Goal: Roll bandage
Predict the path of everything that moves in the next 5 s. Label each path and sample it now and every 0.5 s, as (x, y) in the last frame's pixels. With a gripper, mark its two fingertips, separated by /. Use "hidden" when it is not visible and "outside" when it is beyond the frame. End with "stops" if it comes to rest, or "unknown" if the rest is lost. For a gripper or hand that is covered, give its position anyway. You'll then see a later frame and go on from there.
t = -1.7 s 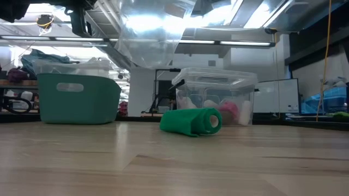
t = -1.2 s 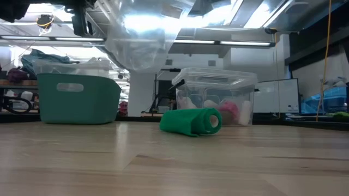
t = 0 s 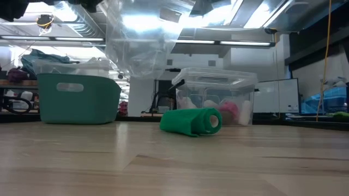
clear plastic zip bag: (146, 32) (143, 31) (140, 31) (129, 33) (124, 32) (120, 28) (118, 28) (120, 33) (114, 29) (110, 23) (105, 20)

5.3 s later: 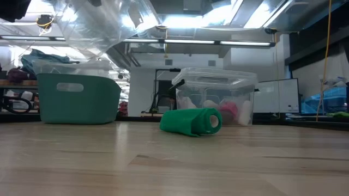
clear plastic zip bag: (103, 20) (103, 20) (104, 20) (108, 23) (117, 23) (116, 23) (114, 24) (113, 23) (112, 22) (110, 21) (108, 21)

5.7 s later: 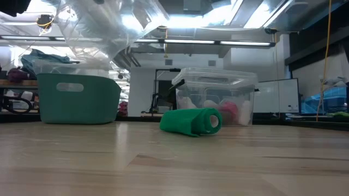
clear plastic zip bag: (106, 22) (104, 20) (104, 19) (103, 20) (101, 20) (99, 20) (96, 20) (91, 19) (86, 19) (82, 19) (82, 17)
robot's right gripper: outside outside outside outside outside (140, 9)/(141, 12) (147, 18)/(148, 21) (135, 6)/(141, 19) outside/(137, 11) outside outside

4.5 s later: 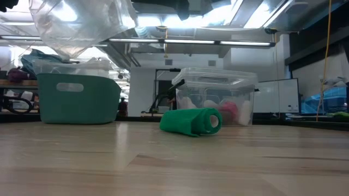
clear plastic zip bag: (82, 19) (82, 17) (83, 16) (83, 14) (84, 10) (81, 5) (85, 8) (85, 15) (94, 23) (138, 31) (161, 35)
robot's left gripper: outside outside outside outside outside outside outside outside outside outside (133, 17)/(129, 0)
robot's right gripper: outside outside outside outside outside outside/(121, 4) outside outside (128, 16)/(128, 16) (168, 23)/(168, 23) (189, 28)/(189, 28)

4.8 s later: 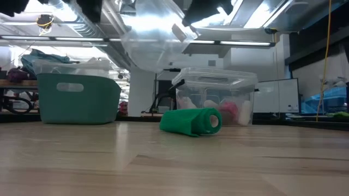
clear plastic zip bag: (157, 34) (165, 36) (173, 23) (181, 12) (187, 8) (188, 8) (188, 8) (188, 12) (186, 21) (193, 26) (209, 32)
green bandage roll: (191, 121) (191, 121) (191, 121) (191, 121) (197, 122) (210, 115) (213, 94) (215, 80) hidden hidden (180, 5)
robot's left gripper: outside (142, 46)/(141, 31) (157, 91)/(164, 81) (159, 112)/(166, 104) (175, 117)/(180, 107) (193, 106)/(195, 98) (193, 99)/(193, 99) (188, 27)/(188, 27) outside outside outside
robot's right gripper: (183, 25)/(183, 25) (191, 29)/(191, 29) (203, 17)/(203, 17) outside outside outside outside outside (212, 10)/(212, 10) (209, 13)/(209, 13) (205, 11)/(205, 11)

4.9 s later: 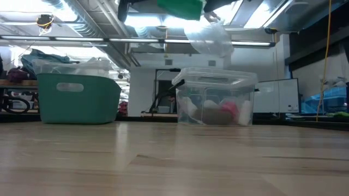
clear plastic zip bag: (208, 33) (212, 28) (209, 29) (206, 27) (203, 24) (201, 23) hidden hidden hidden hidden hidden
green bandage roll: (181, 5) (173, 4) (174, 13) (180, 13) (185, 13) (188, 14) hidden hidden hidden hidden hidden
robot's left gripper: outside outside (158, 2)/(158, 2) (164, 1)/(164, 1) outside outside outside outside outside outside outside
robot's right gripper: (207, 12)/(207, 12) (192, 2)/(192, 2) (189, 1)/(189, 1) outside outside outside outside outside outside outside outside

